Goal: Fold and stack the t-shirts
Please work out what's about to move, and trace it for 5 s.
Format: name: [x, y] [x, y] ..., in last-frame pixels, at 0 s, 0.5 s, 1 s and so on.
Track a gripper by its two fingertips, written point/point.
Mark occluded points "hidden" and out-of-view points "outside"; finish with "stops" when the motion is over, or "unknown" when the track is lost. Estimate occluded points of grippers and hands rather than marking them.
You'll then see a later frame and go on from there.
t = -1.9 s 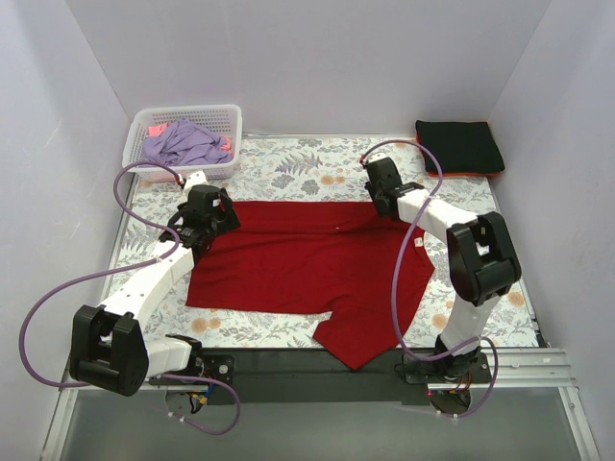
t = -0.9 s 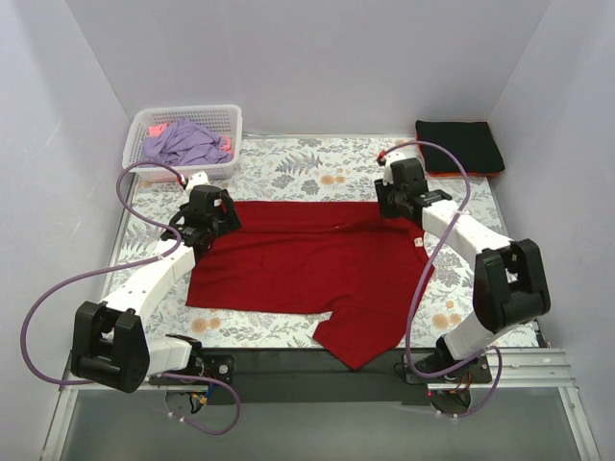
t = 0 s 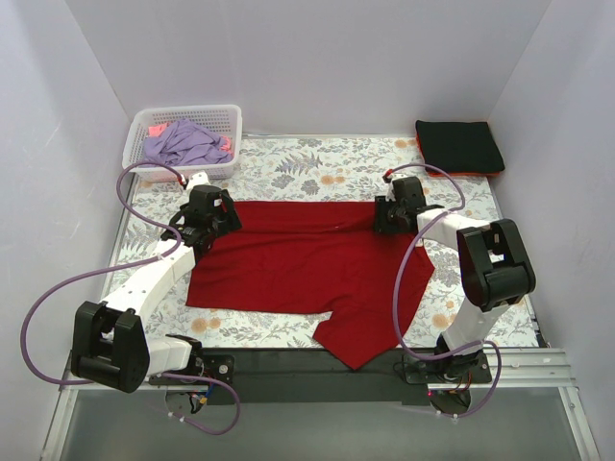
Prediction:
robot's left gripper: [213, 226]/[233, 219] [213, 226]/[234, 219] [213, 226]/[234, 219] [214, 226]/[234, 219] [214, 227]/[234, 219] [217, 229]/[237, 222] [219, 229]/[239, 222] [219, 230]/[239, 223] [220, 230]/[240, 224] [221, 230]/[241, 224] [254, 232]/[273, 227]
robot's right gripper: [373, 227]/[385, 227] [369, 220]/[380, 220] [372, 219]/[374, 219] [370, 226]/[370, 226] [368, 234]/[369, 234] [368, 242]/[377, 243] [409, 224]/[424, 230] [402, 223]/[413, 228] [402, 221]/[406, 223] [405, 239]/[408, 241] [400, 247]/[409, 251]

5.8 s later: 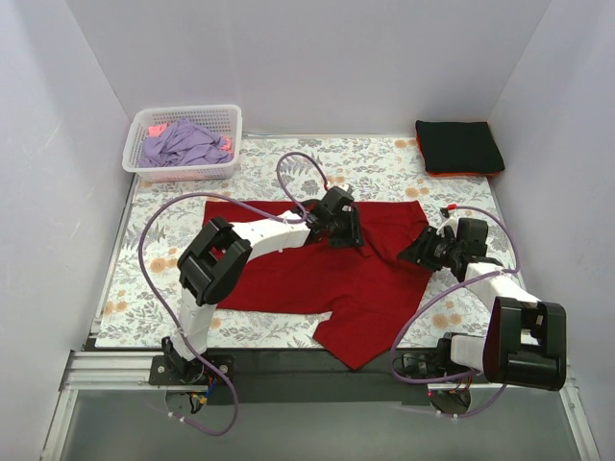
robot's left gripper: [354, 245]/[363, 244] [358, 251]/[366, 249] [362, 249]/[367, 248] [361, 250]/[366, 249] [361, 249]/[361, 249] [351, 249]/[351, 249] [347, 248]/[347, 248] [349, 256]/[349, 256] [340, 257]/[353, 258] [246, 208]/[257, 203] [214, 226]/[223, 221]
robot's right gripper: [398, 254]/[407, 258] [395, 257]/[403, 261] [390, 261]/[398, 264] [389, 262]/[396, 265] [391, 263]/[392, 264] [392, 262]/[392, 262] [396, 261]/[396, 261] [397, 268]/[399, 269] [401, 264]/[410, 267] [410, 220]/[418, 223] [402, 213]/[409, 216]

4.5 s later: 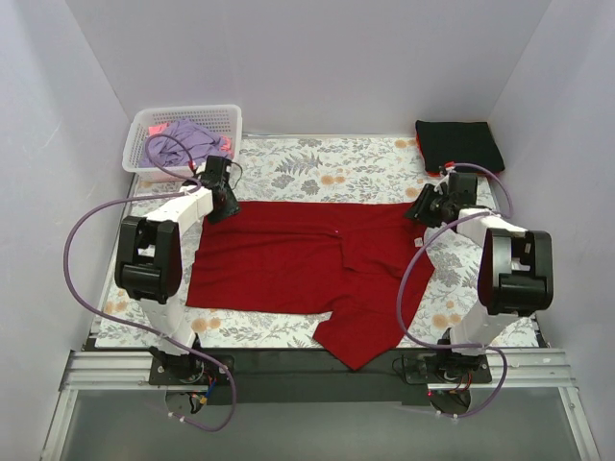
red t-shirt: [321, 267] [326, 259] [331, 251] stops
robot's left gripper: [221, 220]/[231, 215] [216, 219]/[225, 214] [220, 214]/[230, 208] [214, 216]/[228, 209] [212, 262]/[229, 252] [215, 278]/[228, 269] [207, 291]/[219, 281] [209, 296]/[214, 292] [208, 295]/[208, 295] [201, 282]/[211, 274] [210, 268]/[219, 261]
robot's right gripper: [405, 214]/[411, 217] [407, 199]/[413, 203] [414, 192]/[422, 196] [421, 191]/[434, 194] [418, 252]/[430, 257] [416, 270]/[426, 274] [411, 276]/[421, 280] [410, 275]/[420, 278] [409, 275]/[420, 278] [411, 275]/[421, 278] [415, 281]/[423, 284]

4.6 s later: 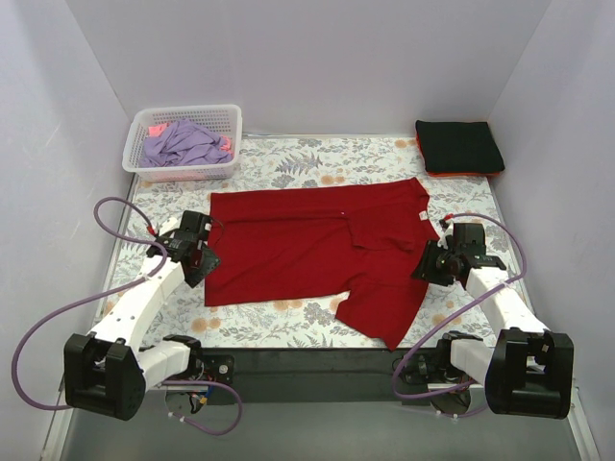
red t-shirt: [330, 253] [330, 253] [334, 256] [335, 256] [335, 256] [335, 256] [336, 256] [336, 254] [338, 249] [339, 243] [339, 243]
robot's left gripper: [202, 277]/[211, 268] [212, 269]/[220, 263] [211, 268]/[220, 262] [211, 266]/[220, 259] [223, 225]/[232, 219] [235, 208]/[242, 203] [235, 213]/[242, 209] [237, 207]/[244, 202] [239, 194]/[247, 190] [252, 196]/[264, 190] [240, 244]/[253, 239]
robot's right gripper: [412, 274]/[421, 277] [416, 281]/[423, 284] [426, 288]/[437, 292] [428, 274]/[440, 279] [418, 207]/[427, 211] [412, 184]/[418, 187] [426, 187]/[431, 190] [415, 192]/[420, 195] [418, 183]/[422, 186] [422, 200]/[427, 203] [416, 241]/[423, 246]

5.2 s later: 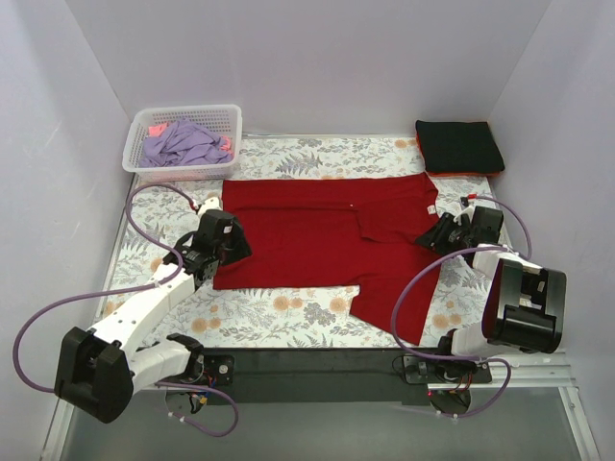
robot's left gripper: [234, 251]/[248, 246] [233, 250]/[247, 245] [234, 250]/[247, 245] [235, 250]/[249, 245] [289, 244]/[301, 240] [346, 235]/[357, 232] [360, 233]/[369, 231] [365, 234]/[365, 234] stops
robot's right gripper: [416, 238]/[423, 243] [415, 239]/[422, 243] [415, 236]/[417, 238] [412, 243]/[412, 243] [420, 244]/[422, 245] [420, 241]/[423, 243] [416, 241]/[419, 243] [415, 244]/[418, 246] [415, 242]/[418, 245] [403, 232]/[406, 234] [401, 237]/[403, 239]

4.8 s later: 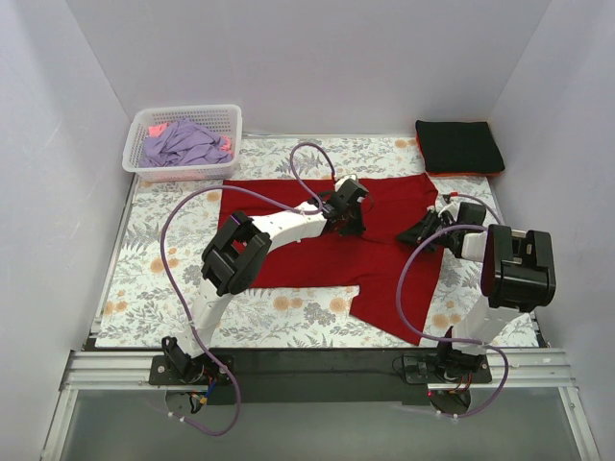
robot's left gripper: [362, 231]/[362, 231] [351, 235]/[361, 233] [273, 251]/[293, 243] [205, 294]/[222, 279] [205, 285]/[221, 272] [215, 285]/[221, 280] [217, 285]/[217, 285] [221, 276]/[221, 276] [222, 277]/[222, 277] [219, 276]/[219, 276] [213, 272]/[213, 272]
robot's right gripper: [398, 235]/[400, 237] [405, 232]/[407, 235] [414, 234]/[419, 237] [412, 242]/[418, 245] [411, 242]/[417, 244] [411, 242]/[417, 244] [416, 242]/[423, 244] [428, 262]/[436, 266] [426, 278]/[436, 283] [431, 278]/[431, 278] [435, 267]/[435, 267]

